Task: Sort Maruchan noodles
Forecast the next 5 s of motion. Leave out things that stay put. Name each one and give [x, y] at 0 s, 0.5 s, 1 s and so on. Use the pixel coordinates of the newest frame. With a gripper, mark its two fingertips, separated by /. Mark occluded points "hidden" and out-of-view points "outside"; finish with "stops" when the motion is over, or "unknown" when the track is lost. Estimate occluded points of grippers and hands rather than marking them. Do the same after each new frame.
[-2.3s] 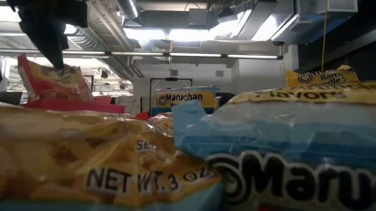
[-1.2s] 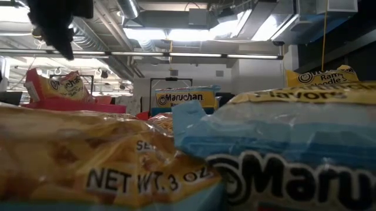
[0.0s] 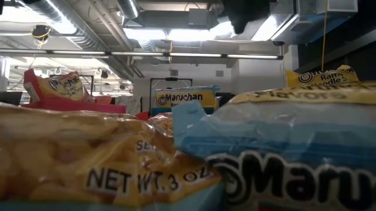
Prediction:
blue ramen packet: [294, 154] [296, 149] [304, 136] [311, 112] [275, 87] [198, 55] [193, 91] hidden hidden hidden hidden
robot's right gripper: [237, 28]/[240, 34] [281, 49]/[272, 83] [309, 149]/[297, 162] [290, 141]/[290, 141] [227, 22]/[227, 22] [192, 43]/[192, 43] [184, 81]/[185, 81] [180, 103]/[180, 103] [175, 101]/[177, 101] [194, 75]/[201, 78] [206, 97]/[209, 98]

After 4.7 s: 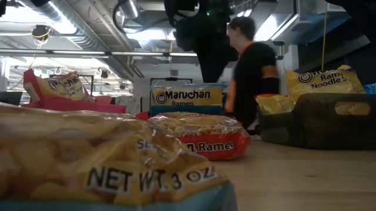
blue ramen packet: [97, 164] [97, 164] [97, 164] [97, 164] [97, 164] [97, 164] [93, 165] [85, 166] [79, 167] [77, 166] [75, 165]
red ramen packet: [197, 136] [197, 136] [197, 136] [197, 136] [197, 136] [197, 136] [200, 137] [205, 138] [209, 138] [207, 139] [205, 139]
robot's right gripper: [207, 84]/[212, 86] [204, 108]/[207, 109] [205, 97]/[207, 98] [208, 36]/[210, 42] outside [122, 57]/[161, 104] [44, 78]/[103, 140] [48, 48]/[89, 98] [100, 88]/[149, 133] [98, 90]/[152, 135] [75, 115]/[131, 159]

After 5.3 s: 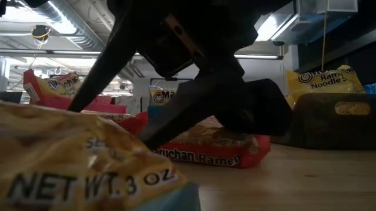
blue ramen packet: [73, 164] [60, 146] [55, 91] [92, 65] [151, 70] [191, 75] [195, 80] [199, 86] [197, 82] [186, 76] [181, 72]
blue ramen packet: [184, 104] [184, 104] [184, 104] [184, 104] [184, 104] [184, 104] [184, 104] [184, 104] [183, 104] [175, 103] [173, 103]
blue bin: [183, 120] [183, 120] [183, 120] [183, 120] [183, 120] [183, 120] [183, 120] [183, 120] [181, 120] [174, 120] [172, 120]
red ramen packet: [204, 139] [200, 138] [197, 138] stops
robot's left gripper: outside outside outside outside outside outside outside outside [46, 0]/outside [45, 1]/outside [45, 4]/outside
robot's right gripper: [70, 112]/[122, 154] [96, 134]/[98, 135] outside outside [179, 28]/[179, 28] [179, 43]/[179, 43] [201, 60]/[204, 59] [206, 78]/[213, 82] [197, 76]/[200, 79] [185, 69]/[185, 70] [180, 64]/[180, 64]

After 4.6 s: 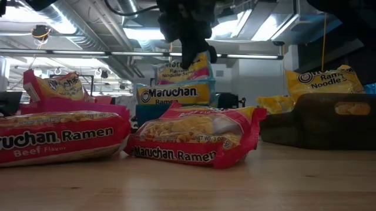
blue ramen packet: [184, 74] [181, 72] [177, 80] [180, 84] [186, 84] [188, 88] [190, 92] stops
blue ramen packet: [173, 103] [173, 103] [175, 104] [181, 106] [186, 107] [188, 108] stops
blue bin: [173, 120] [172, 120] [174, 120] [180, 120] [186, 121] [188, 121] stops
robot's right gripper: [185, 69]/[185, 69] [181, 65]/[181, 65] [180, 85]/[180, 86] [189, 91]/[189, 91] [189, 78]/[189, 78] [196, 93]/[196, 93] [194, 88]/[198, 90] [187, 72]/[192, 75] [182, 84]/[184, 85] [179, 91]/[182, 91] [180, 99]/[182, 99]

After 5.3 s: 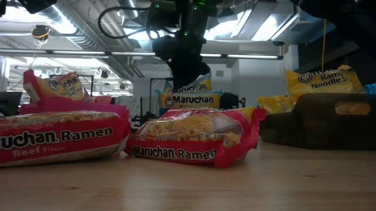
robot's left gripper: [42, 5]/[38, 0] [34, 4]/outside [34, 4]/outside [35, 4]/outside [35, 4]/outside [35, 5]/[31, 0] [35, 5]/[30, 0] [35, 5]/outside [34, 5]/outside [31, 5]/outside outside
robot's right gripper: [179, 99]/[182, 100] [184, 101]/[187, 101] [182, 94]/[184, 95] [196, 78]/[199, 79] [210, 102]/[212, 101] [197, 84]/[199, 84] [189, 95]/[192, 95] [183, 101]/[186, 102] [191, 76]/[193, 77] [218, 8]/[219, 15] outside

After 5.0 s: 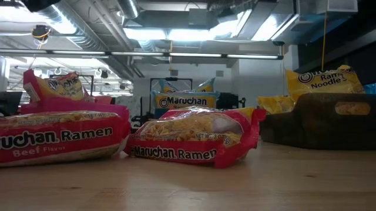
red ramen packet: [57, 93] [57, 93] [57, 93] [57, 93] [57, 95] [59, 94] [85, 92] [87, 93] stops
red ramen packet: [195, 138] [195, 138] [195, 138] [195, 138] [195, 138] [195, 138] [195, 138] [195, 138] [195, 138] [195, 138] [193, 128]
robot's left gripper: outside [25, 47]/[23, 44] [51, 64]/[52, 63] [62, 71]/[67, 70] [60, 88]/[68, 86] [62, 89]/[64, 88] [92, 78]/[93, 77] [102, 67]/[104, 65] outside outside outside
robot's right gripper: outside outside/[140, 2] [126, 8]/[132, 15] [140, 22]/[144, 27] [152, 39]/[154, 42] [153, 42]/[154, 44] [152, 43]/[154, 45] [157, 44]/[159, 46] [205, 52]/[204, 55] [207, 90]/[209, 95] [194, 119]/[202, 118]

